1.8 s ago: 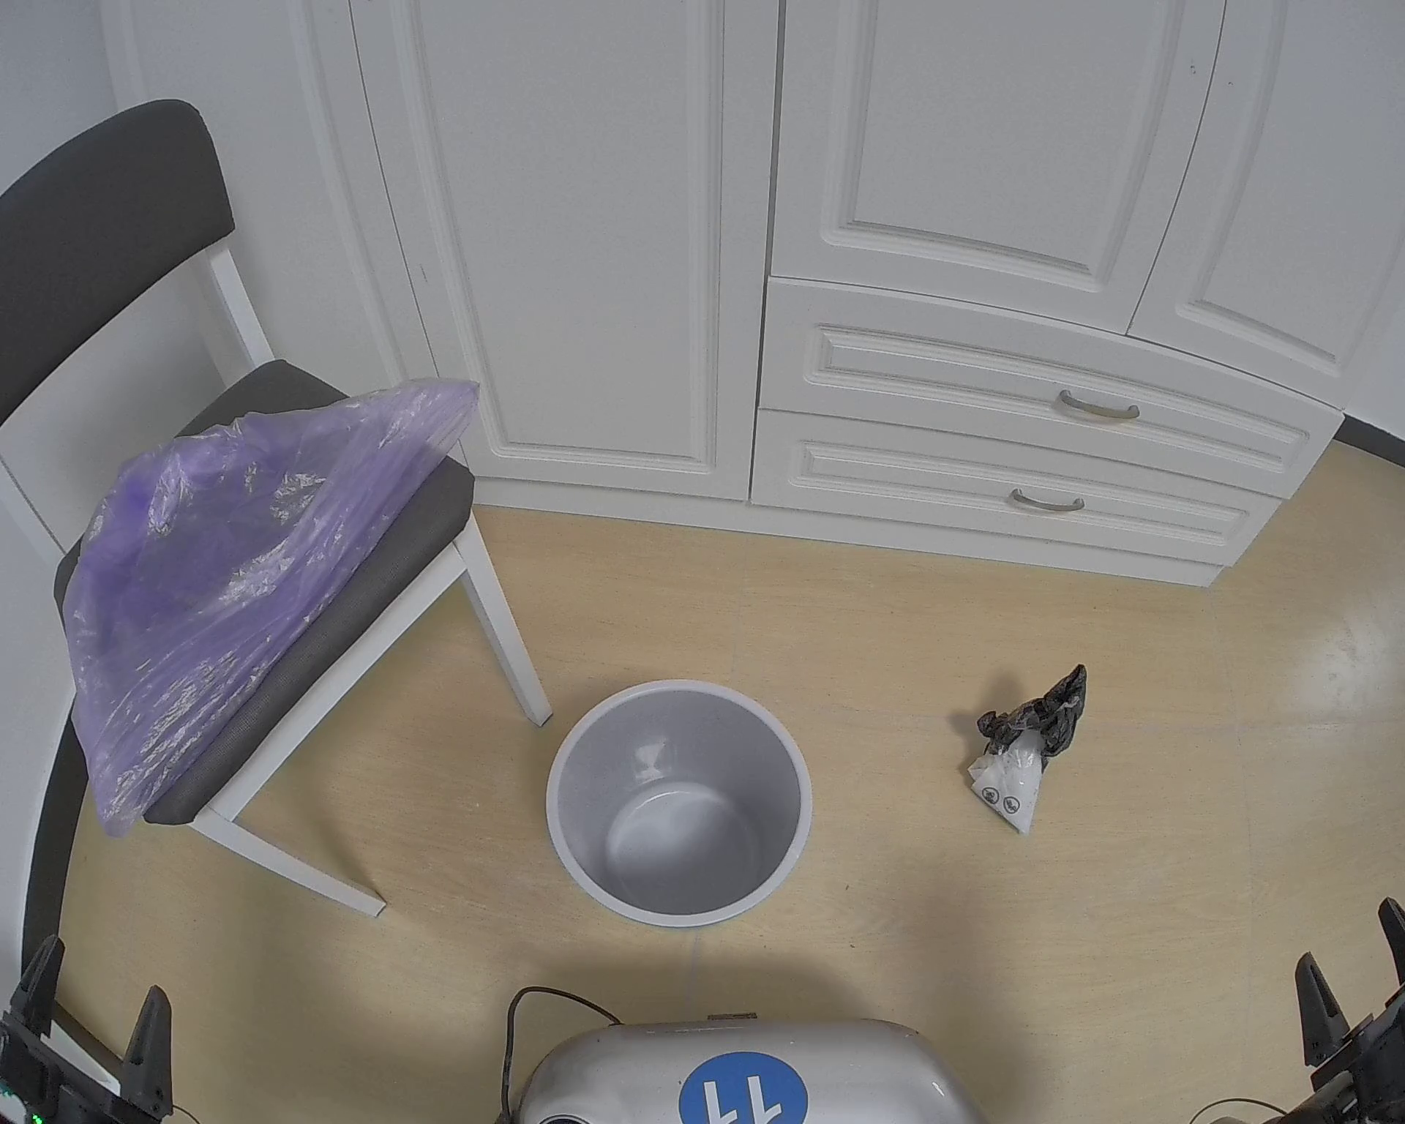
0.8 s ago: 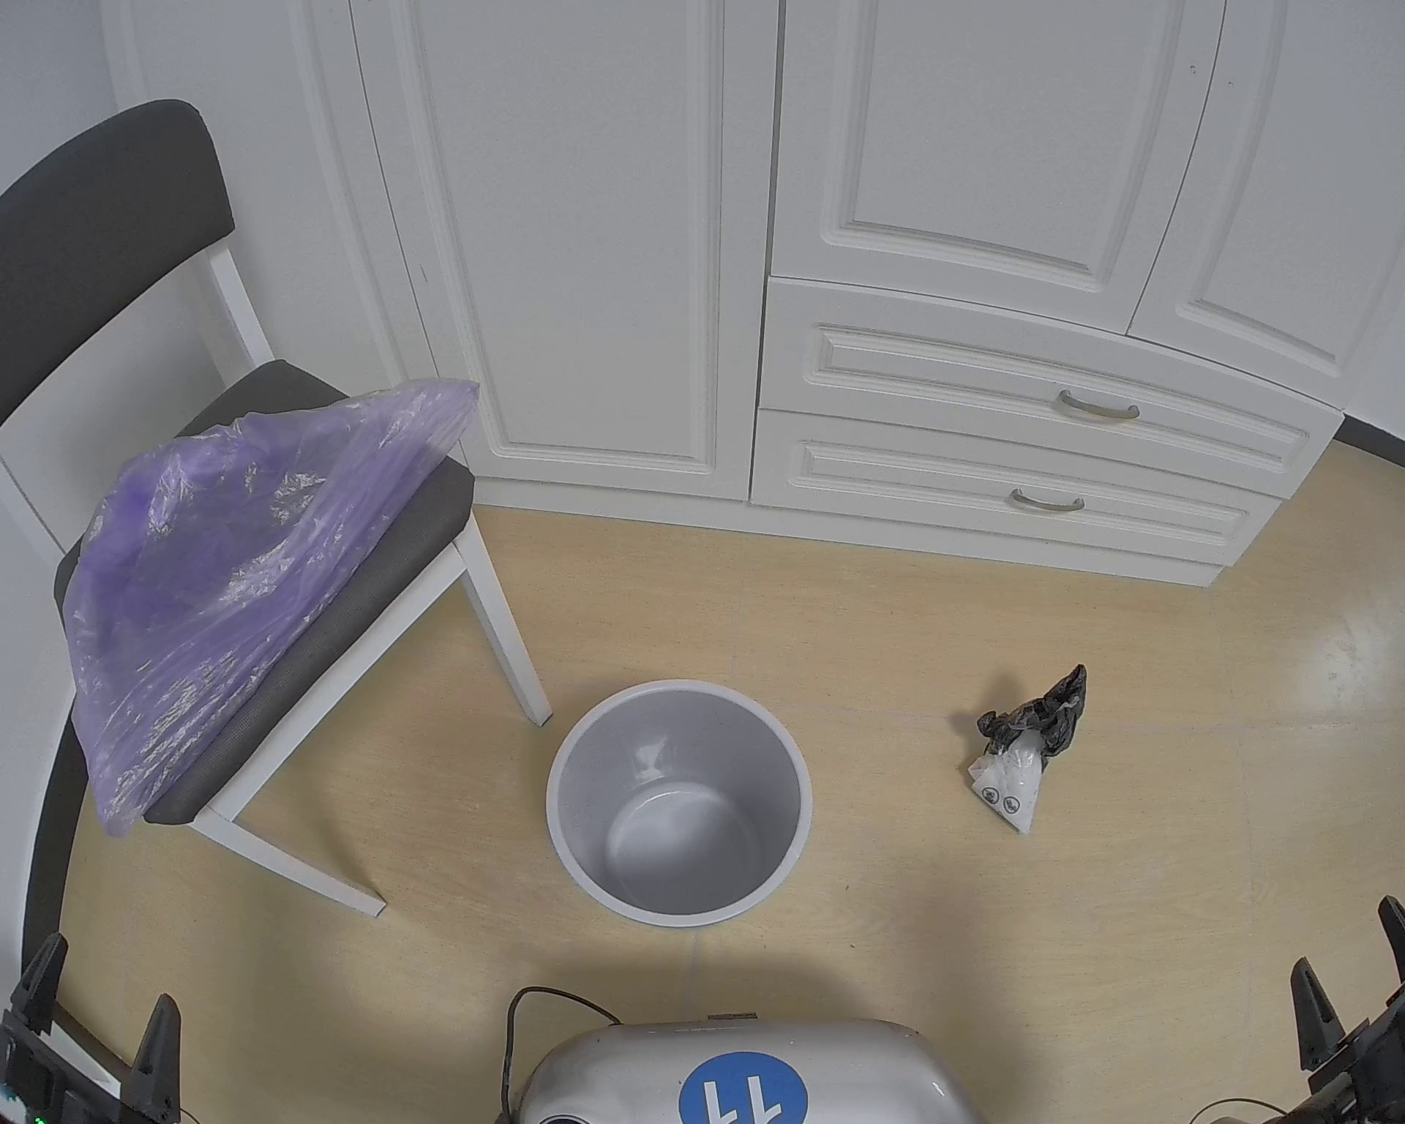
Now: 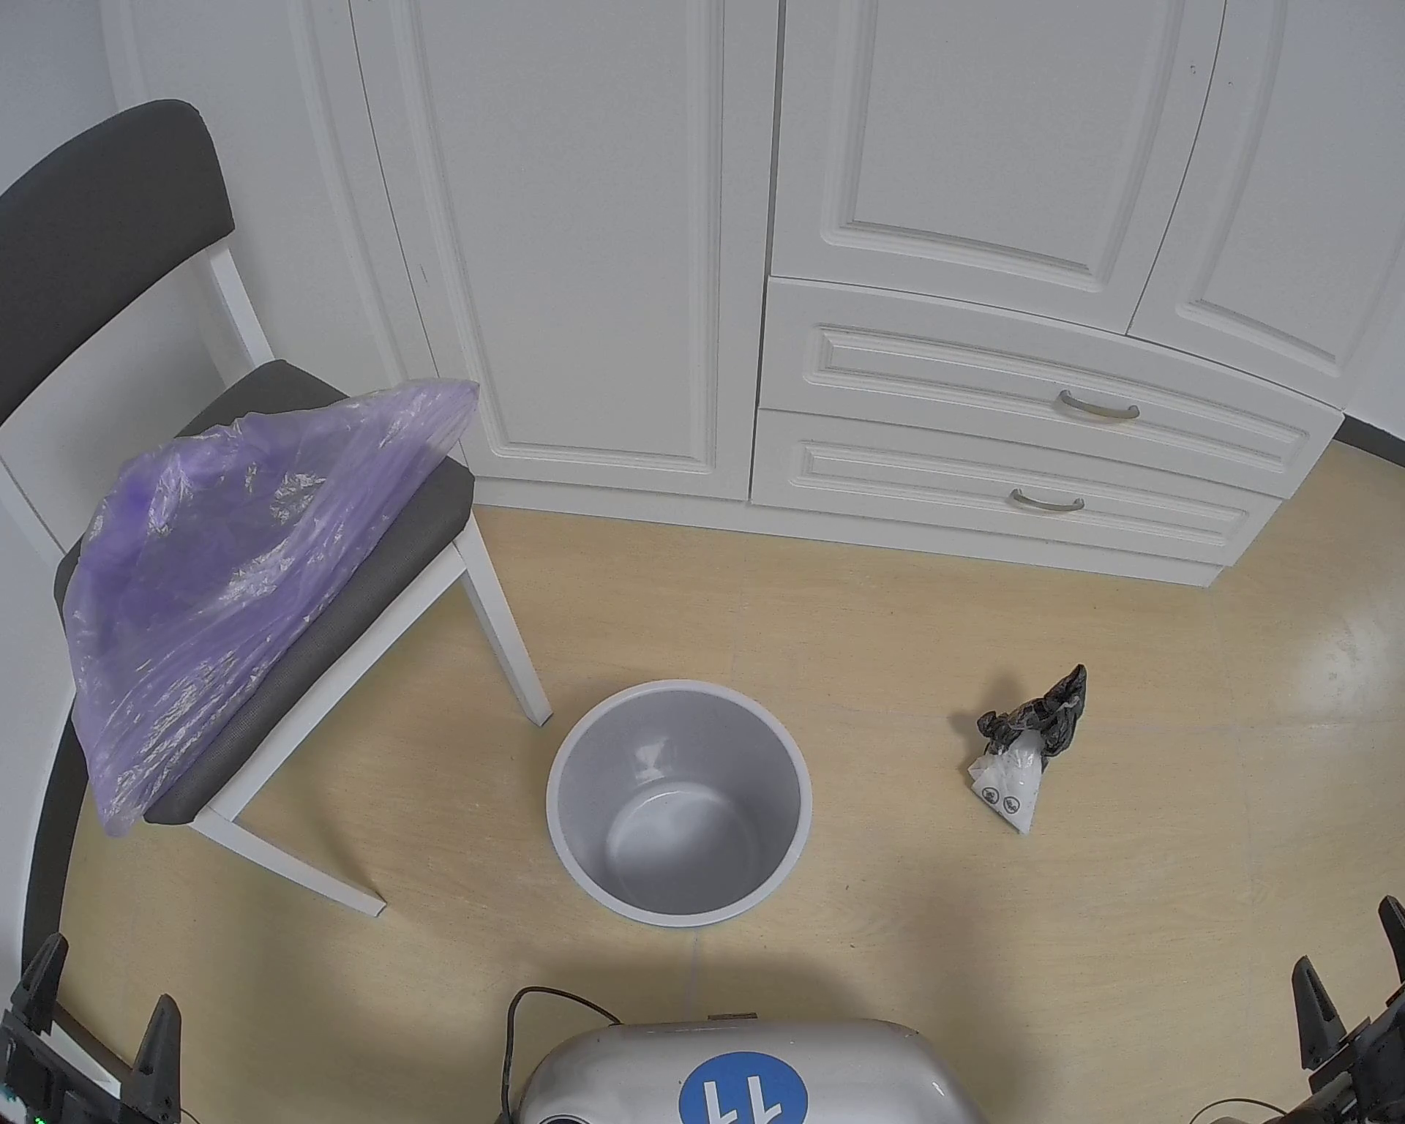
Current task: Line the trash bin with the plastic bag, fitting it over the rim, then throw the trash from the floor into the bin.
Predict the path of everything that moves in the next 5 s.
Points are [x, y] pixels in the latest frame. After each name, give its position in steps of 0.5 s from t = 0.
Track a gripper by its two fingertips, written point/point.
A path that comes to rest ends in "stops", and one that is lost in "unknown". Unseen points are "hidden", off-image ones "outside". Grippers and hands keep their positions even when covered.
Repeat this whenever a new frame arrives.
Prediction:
purple plastic bag: [233, 562] [233, 562] [233, 562] [233, 562] [233, 562] [233, 562] [233, 561] [233, 556] [238, 548] [236, 541] [232, 531]
robot's left gripper: [64, 940]/[166, 997] [29, 915]/[116, 955] outside/[83, 895] [13, 776]/[122, 837] [39, 779]/[141, 849] [50, 789]/[145, 846] [43, 771]/[133, 816] [30, 724]/[118, 749] [34, 700]/[124, 729] [34, 713]/[123, 749] [1, 676]/[84, 694]
robot's right gripper: [1303, 962]/[1382, 904] [1332, 936]/[1401, 881] [1403, 824]/outside [1327, 571]/[1375, 589] [1232, 633]/[1300, 633] [1211, 631]/[1280, 637] [1194, 640]/[1263, 643] [1193, 638]/[1260, 642] [1195, 634]/[1261, 638] stops

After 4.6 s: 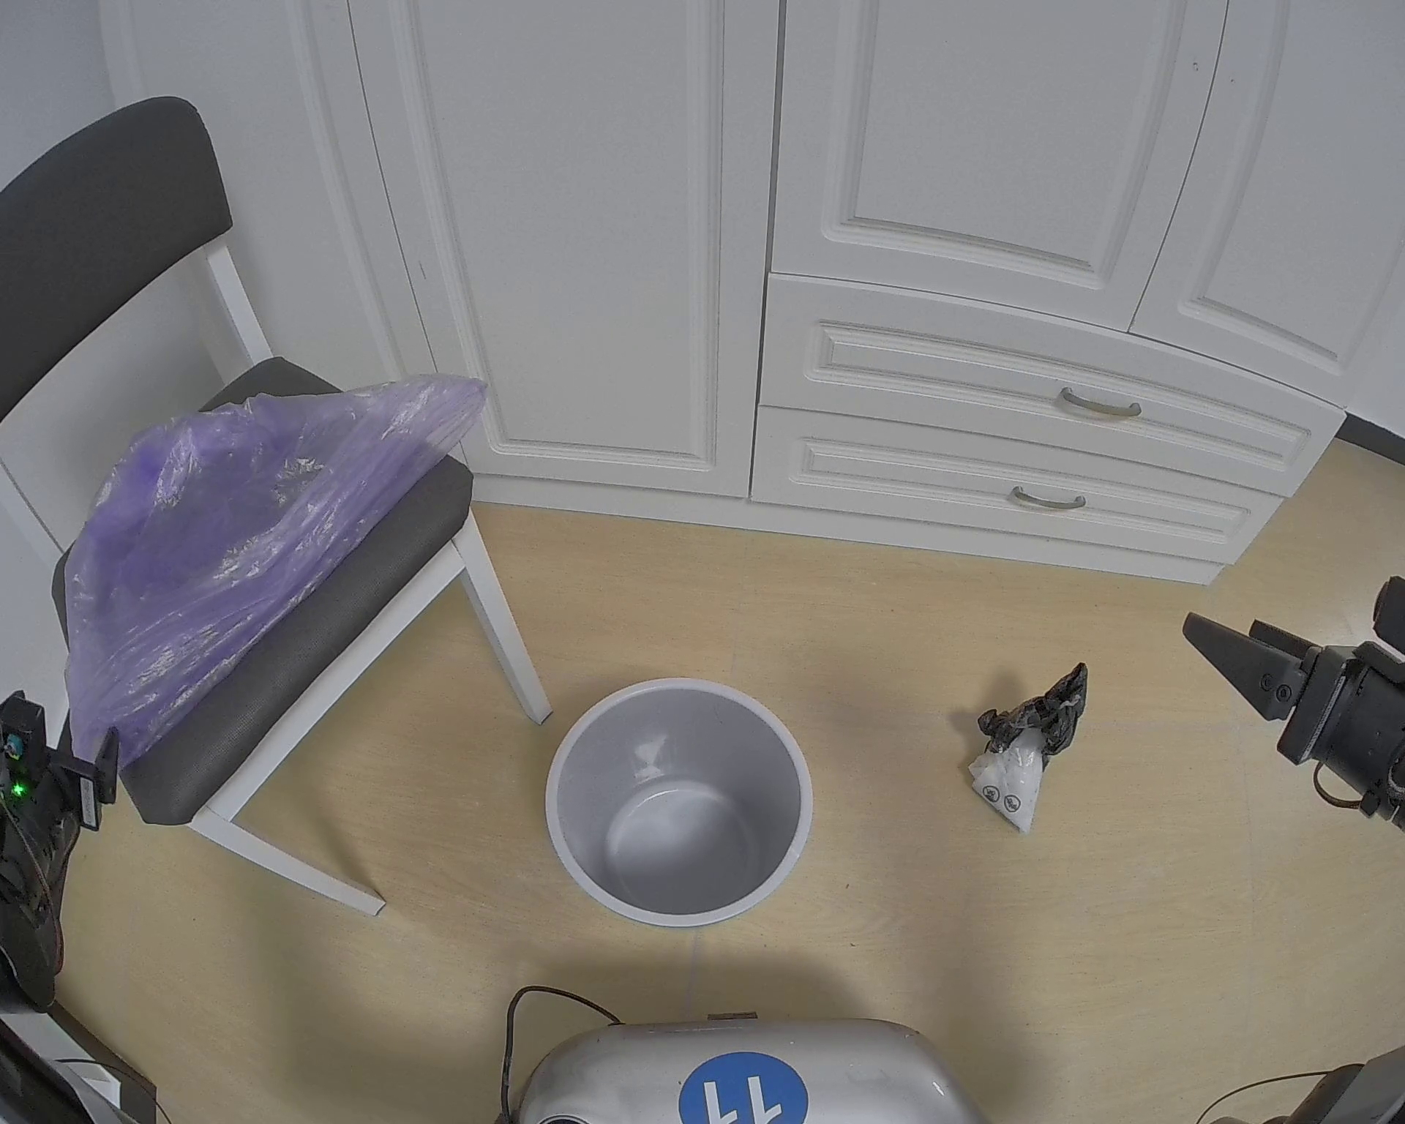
purple plastic bag: [235, 540] [231, 529] [222, 522] [215, 516] [212, 523] [208, 529] [231, 510] [292, 451] [355, 403] [417, 406] [435, 438]
robot's left gripper: [20, 699]/[108, 731] outside/[77, 687] outside/[37, 646] outside/[16, 621] outside outside [21, 562]/[26, 563] [134, 448]/[141, 450] [330, 298]/[340, 297] [373, 244]/[383, 240] [375, 325]/[384, 323]
robot's right gripper: [1193, 624]/[1255, 630] [1193, 624]/[1254, 631] [1188, 627]/[1248, 633] [1184, 630]/[1243, 636] [1191, 615]/[1247, 623] [1194, 577]/[1262, 582] [1093, 532]/[1211, 526] [1073, 573]/[1193, 545] [1000, 669]/[1128, 612] [941, 721]/[1072, 656] [918, 734]/[1051, 671]

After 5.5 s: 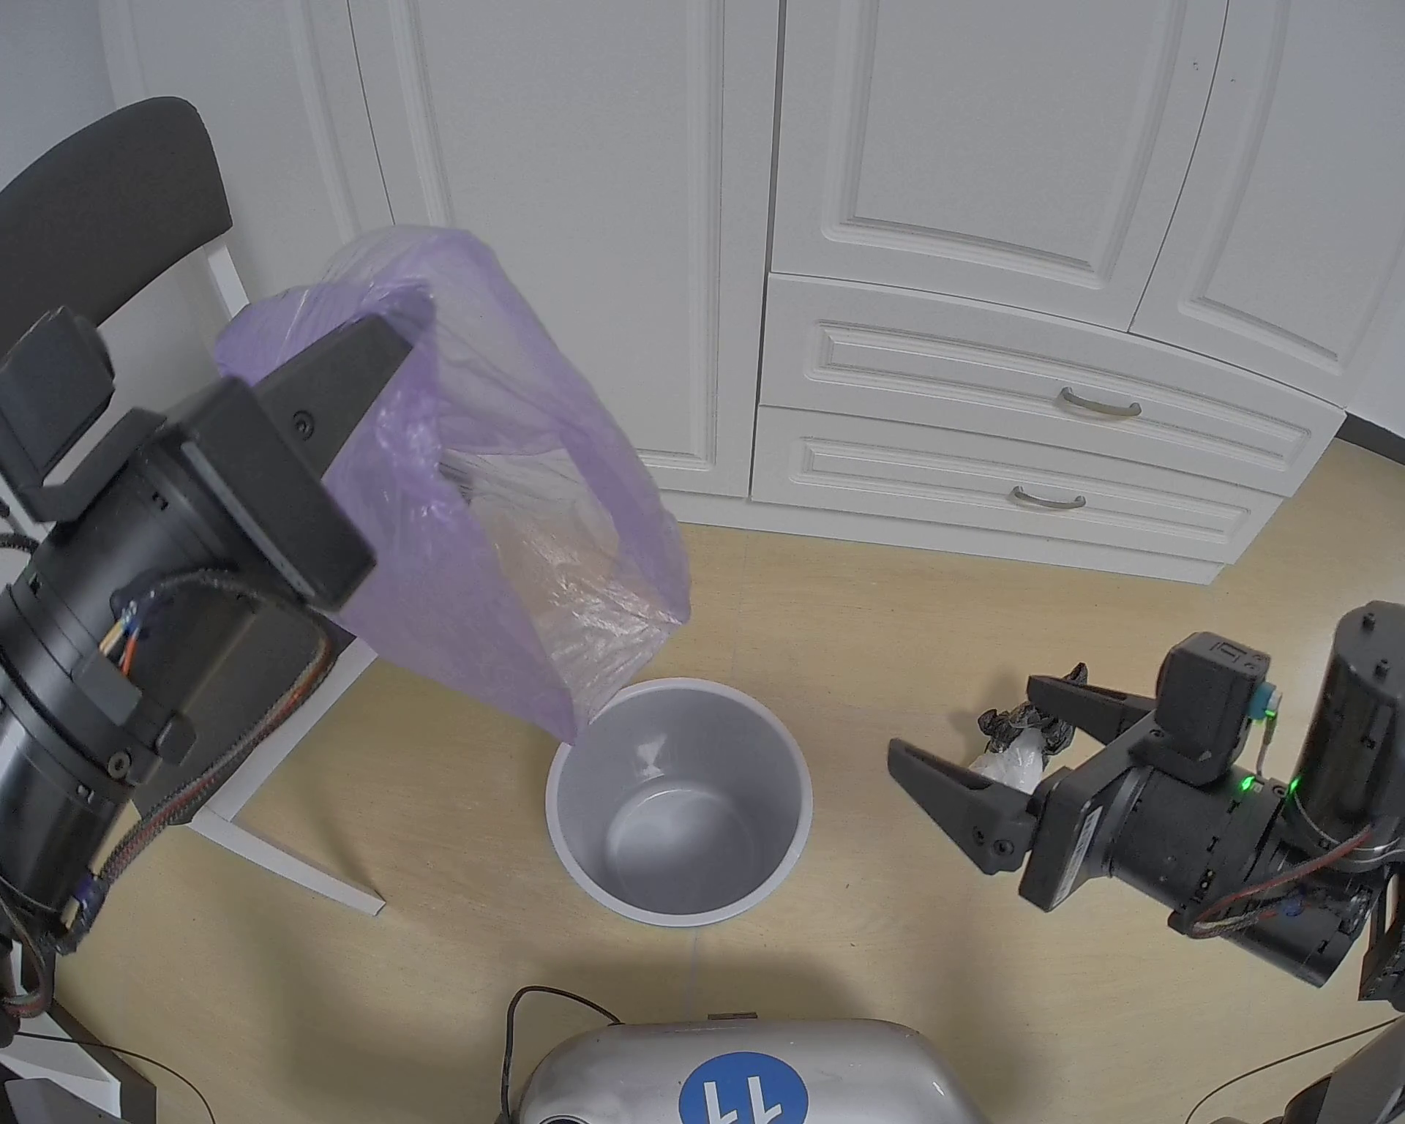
purple plastic bag: [454, 470] [573, 520] [588, 509] [560, 507] [527, 498] [480, 475] [467, 492] [452, 488] [448, 454] [458, 421] [490, 383]
robot's left gripper: [414, 300]/[424, 296] [480, 159]/[489, 152] [391, 91]/[399, 82] [389, 100]/[397, 91] [377, 94]/[385, 86] [351, 60]/[358, 51] [351, 56]/[359, 47] [319, 26]/[326, 17] [298, 6]/outside [297, 7]/outside outside
robot's right gripper: [898, 752]/[1030, 690] [789, 822]/[919, 780] [787, 835]/[914, 798] [808, 810]/[936, 773] [800, 826]/[928, 790] [725, 845]/[847, 835] [673, 795]/[783, 803] [672, 777]/[774, 789] [667, 789]/[765, 807] [700, 747]/[793, 772] [740, 659]/[826, 701]

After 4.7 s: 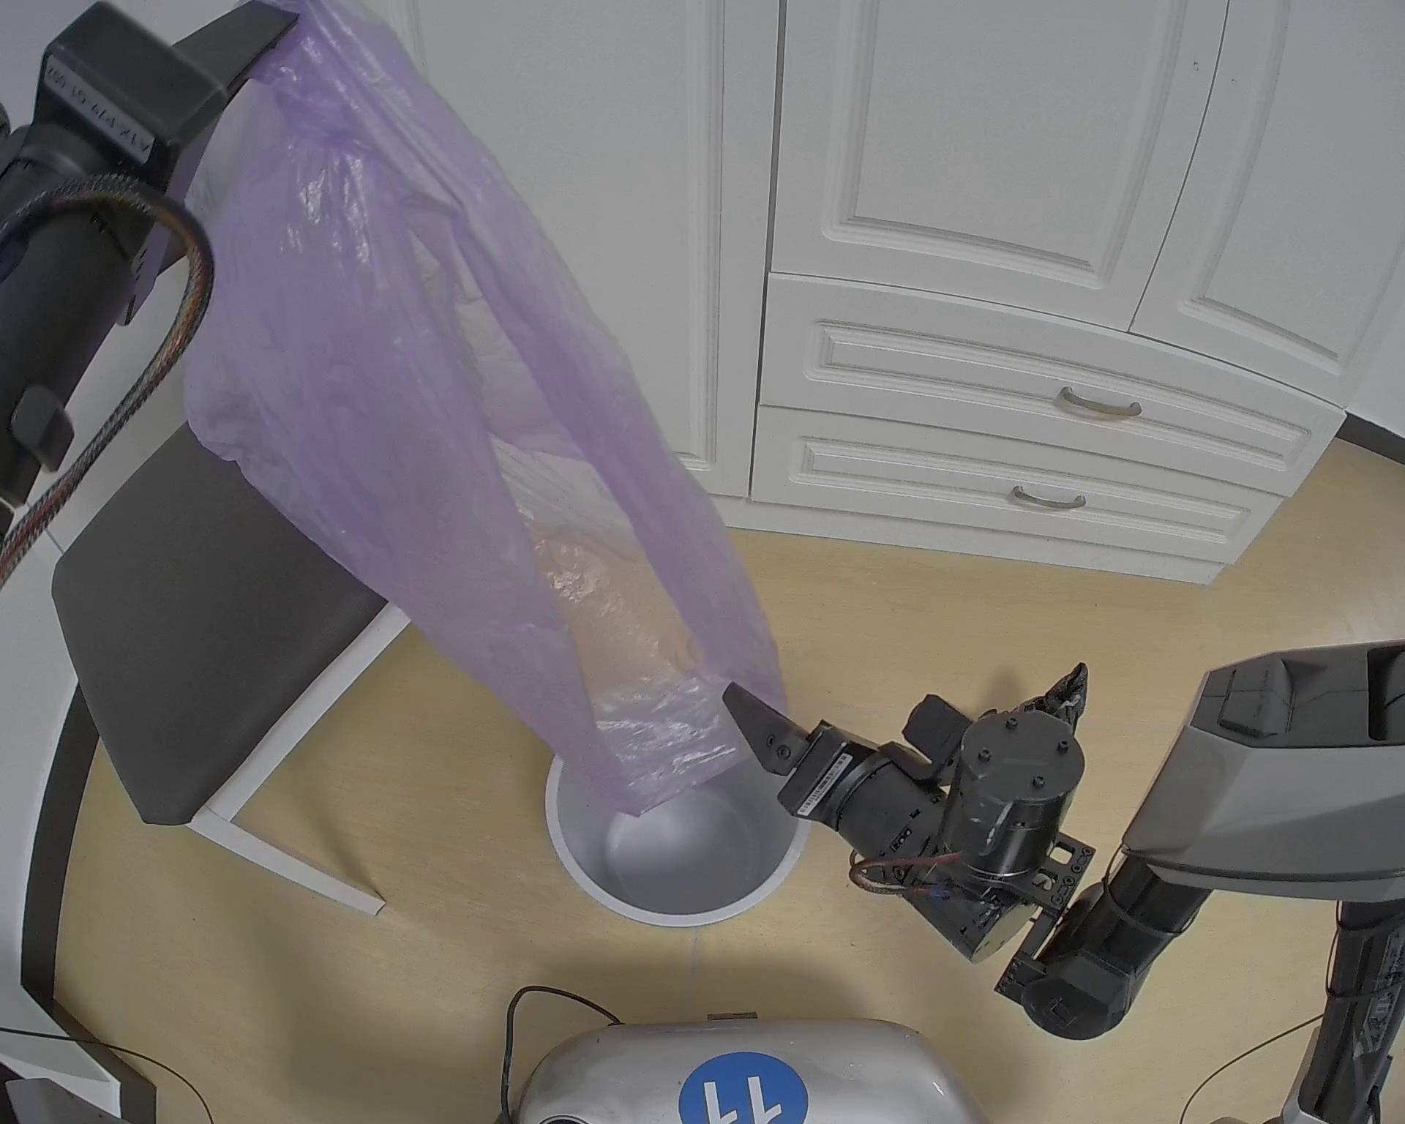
purple plastic bag: [465, 404] [507, 369] [506, 388] [518, 405] [584, 454] [707, 594] [783, 740] [808, 801] [786, 787] [763, 774] [737, 779]
robot's left gripper: [298, 5]/outside outside outside outside [349, 41]/[357, 31] [483, 376]/[494, 375] [487, 624]/[495, 629] [457, 737]/[465, 743] [387, 713]/[393, 719] [343, 691]/[350, 696] [322, 686]/[328, 691]
robot's right gripper: [732, 692]/[819, 727] [732, 661]/[818, 702] [746, 638]/[831, 682] [768, 642]/[826, 669] [821, 665]/[826, 666] [936, 692]/[942, 691] [1030, 760]/[1036, 756] [1055, 715]/[1061, 710] [1075, 733]/[1081, 728] [1102, 762]/[1107, 756] [1118, 766]/[1123, 760]

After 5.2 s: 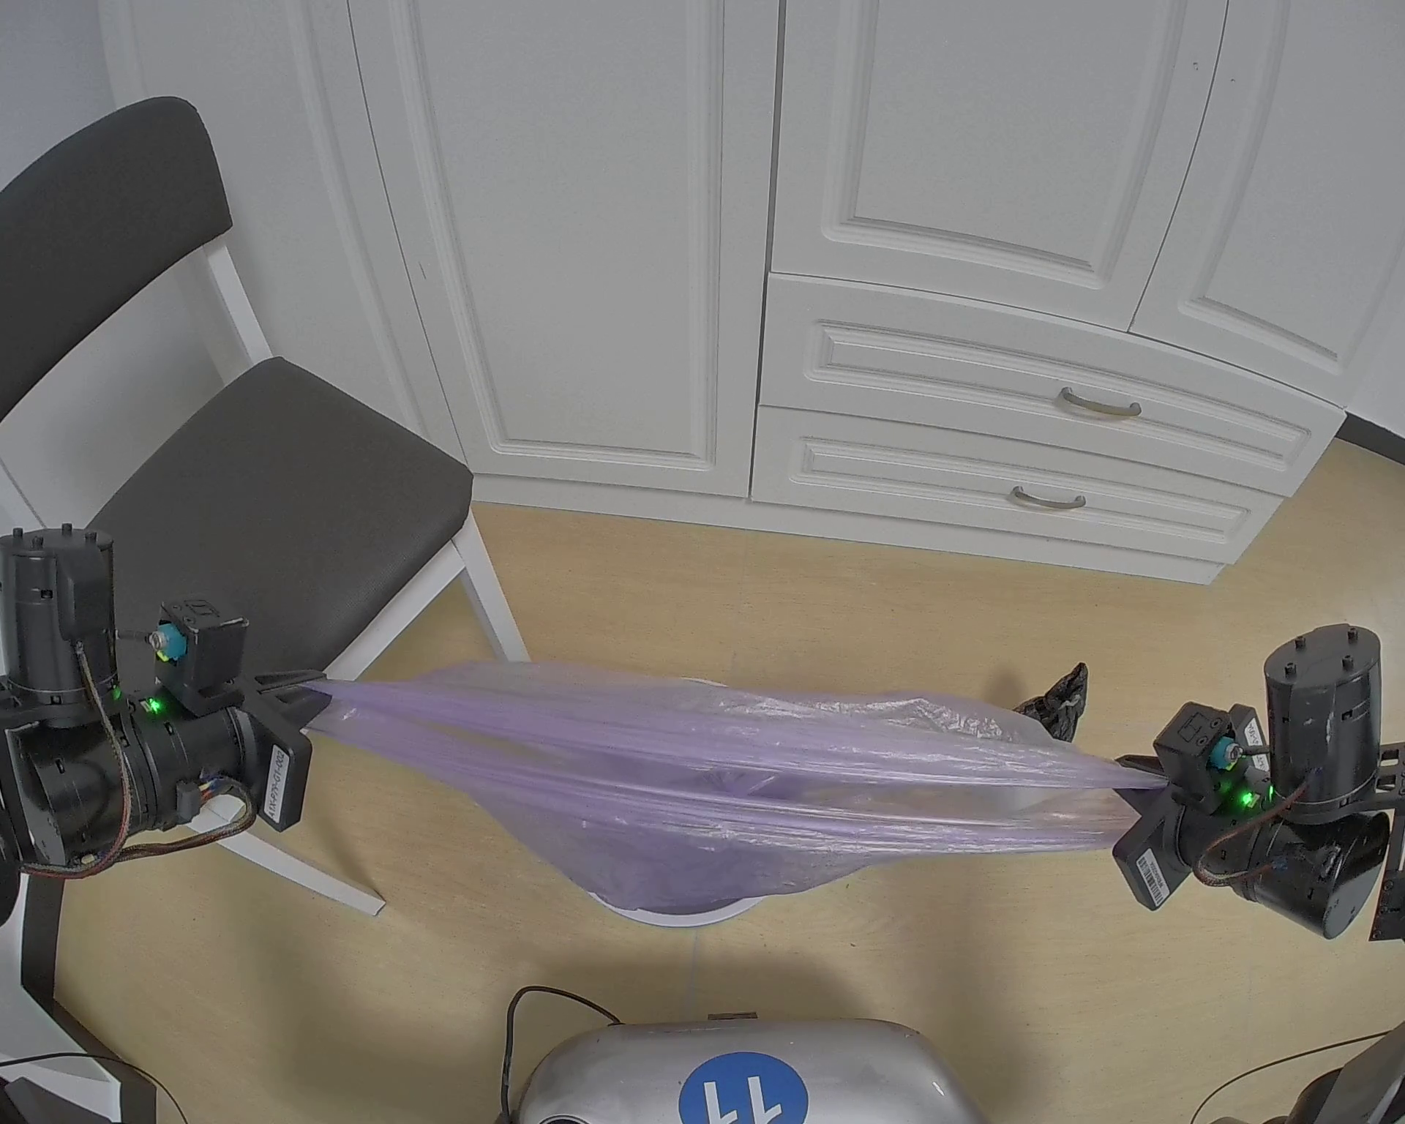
purple plastic bag: [727, 782] [749, 749] [771, 717] [769, 693] [747, 668] [753, 634] [766, 656] [760, 698] [726, 714] [704, 744] [700, 775]
robot's left gripper: [311, 680]/[317, 685] [362, 625]/[369, 630] [540, 591]/[549, 596] [422, 566]/[430, 569] [359, 543]/[366, 545] [379, 505]/[386, 507] [453, 491]/[460, 495] [619, 585]/[627, 590] [635, 593]/[643, 595] [680, 626]/[687, 628] [686, 677]/[693, 678]
robot's right gripper: [1123, 770]/[1128, 765] [1117, 726]/[1123, 721] [1052, 645]/[1059, 641] [1093, 685]/[1099, 680] [1121, 672]/[1126, 668] [1077, 616]/[1082, 611] [1053, 652]/[1058, 645] [943, 668]/[949, 663] [822, 656]/[828, 654] [787, 685]/[792, 684] [771, 711]/[776, 711]

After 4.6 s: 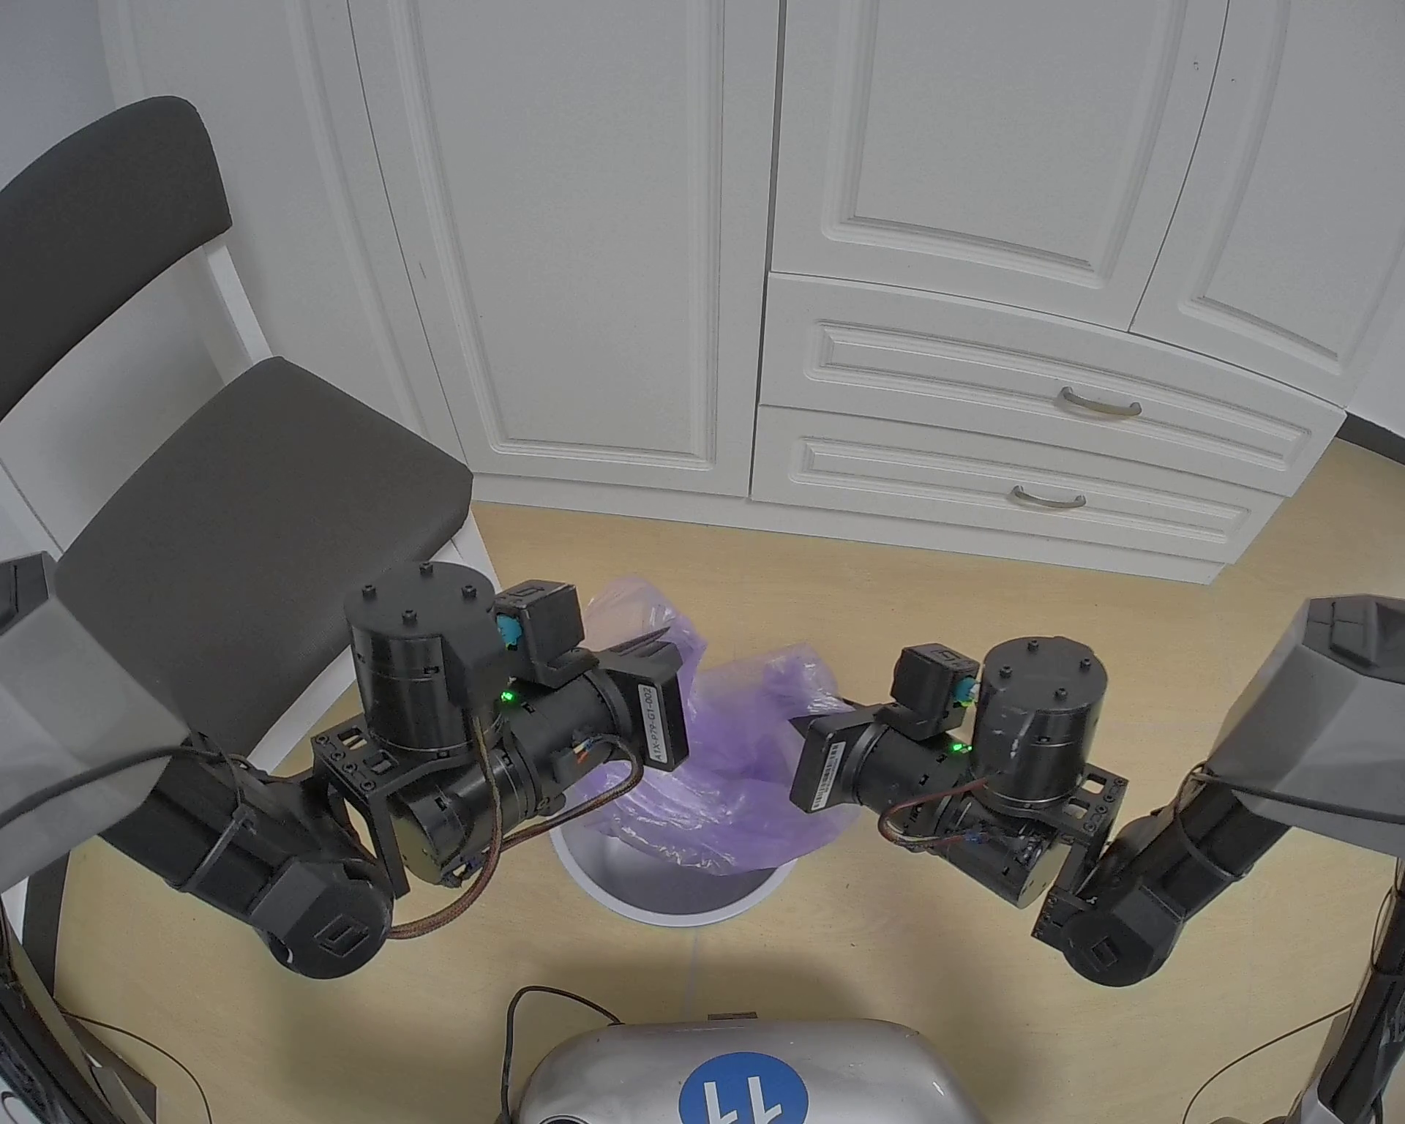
purple plastic bag: [700, 751] [700, 782] [702, 796] [711, 801] [719, 804] [715, 808] [711, 812] [708, 836] [706, 850] [706, 862] [714, 861]
robot's left gripper: [677, 636]/[684, 637] [693, 687]/[700, 688] [650, 713]/[656, 713] [570, 738]/[575, 740] [528, 743]/[533, 744] [459, 707]/[464, 708] [435, 727]/[440, 729] [419, 791]/[424, 794] [419, 813]/[422, 816] [409, 830]/[413, 834] [461, 814]/[465, 818]
robot's right gripper: [778, 691]/[784, 690] [775, 716]/[780, 715] [798, 729]/[803, 729] [891, 748]/[896, 747] [935, 750]/[940, 748] [961, 790]/[965, 787] [974, 824]/[978, 821] [982, 878]/[986, 874] [985, 909]/[988, 905] [973, 923]/[976, 918] [939, 904]/[942, 900]

